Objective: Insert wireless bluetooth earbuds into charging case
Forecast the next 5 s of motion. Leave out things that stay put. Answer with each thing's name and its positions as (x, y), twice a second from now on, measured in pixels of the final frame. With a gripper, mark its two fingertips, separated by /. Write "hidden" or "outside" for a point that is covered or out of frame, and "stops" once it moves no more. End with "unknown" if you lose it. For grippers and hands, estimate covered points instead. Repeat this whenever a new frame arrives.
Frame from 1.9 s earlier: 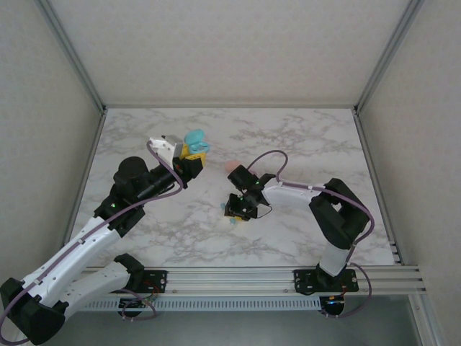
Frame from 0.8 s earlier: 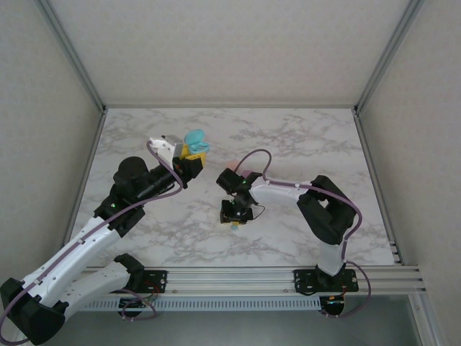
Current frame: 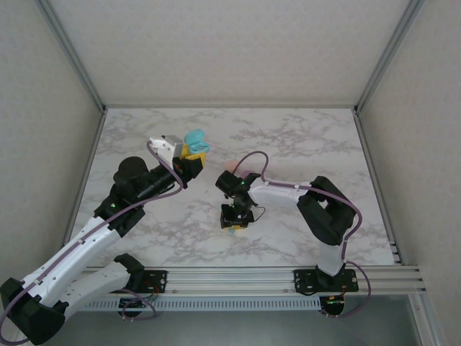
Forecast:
teal charging case: (196, 141) (196, 141) (192, 140) (190, 140) (191, 140) (193, 141) (205, 148) (217, 156) stops
teal earbud: (231, 230) (229, 232) (229, 233) (230, 234) hidden hidden hidden (228, 164) (226, 161) stops
robot's left gripper: (196, 147)/(204, 153) (196, 147)/(204, 153) (191, 145)/(199, 151) (190, 146)/(198, 151) (190, 146)/(198, 151) (192, 146)/(200, 152) (206, 152)/(212, 160) (214, 159)/(219, 168) stops
robot's right gripper: (225, 227)/(233, 226) (224, 226)/(232, 225) (222, 228)/(230, 225) (224, 232)/(231, 228) (227, 232)/(232, 229) (236, 199)/(239, 200) (235, 163)/(235, 164) (227, 158)/(228, 159) (225, 154)/(227, 155) stops

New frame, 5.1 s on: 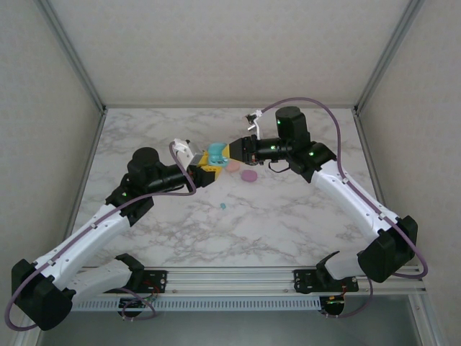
teal charging case: (218, 154) (218, 152) (210, 144) (187, 143) (187, 144) (187, 145) (189, 146) (192, 148) (199, 151) (207, 154) (213, 157)
teal earbud: (224, 159) (224, 157) (215, 149) (193, 146) (193, 147) (193, 148) (195, 149) (199, 151) hidden hidden hidden
teal earbud: (223, 206) (223, 206) (223, 206) (223, 206) (223, 206) (222, 206) (222, 202) (224, 195) hidden hidden hidden
robot's left gripper: (217, 158)/(221, 167) (217, 156)/(221, 165) (209, 148)/(215, 157) (186, 147)/(194, 154) (185, 149)/(193, 156) (186, 149)/(194, 156) (186, 149)/(194, 156) (189, 150)/(197, 157) (204, 158)/(210, 166) (211, 160)/(216, 169) (211, 160)/(216, 168)
robot's right gripper: (222, 152)/(224, 153) (224, 151)/(227, 151) (234, 146)/(240, 147) (234, 182)/(242, 184) (222, 197)/(230, 198) (217, 204)/(225, 204) (217, 203)/(222, 204) (219, 199)/(222, 199) (234, 161)/(239, 161) (216, 157)/(220, 156) (211, 156)/(215, 155)

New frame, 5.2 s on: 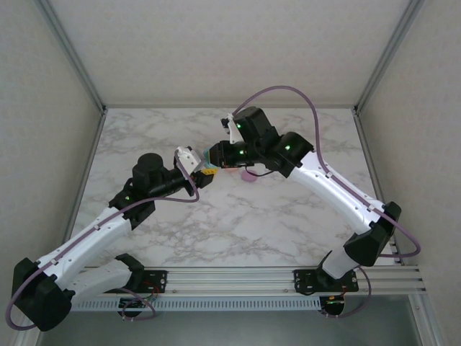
teal charging case: (213, 157) (213, 157) (213, 156) (214, 157) (215, 156) (217, 153) (217, 150) (231, 161) (236, 187) (236, 198) (238, 199)
robot's left gripper: (211, 160)/(217, 169) (211, 159)/(217, 168) (211, 158)/(217, 167) (214, 160)/(219, 169) (214, 154)/(220, 163) (215, 150)/(220, 158) (215, 148)/(221, 156) (206, 150)/(221, 170) (174, 148)/(200, 162) (155, 147)/(184, 154) (114, 164)/(140, 157)
robot's right gripper: (210, 155)/(214, 155) (207, 156)/(212, 156) (208, 154)/(217, 154) (218, 130)/(230, 131) (219, 145)/(230, 147) (215, 144)/(219, 151) (217, 145)/(218, 148) (232, 154)/(234, 158) (235, 189)/(239, 192) (241, 190)/(253, 197) (304, 169)/(329, 172)

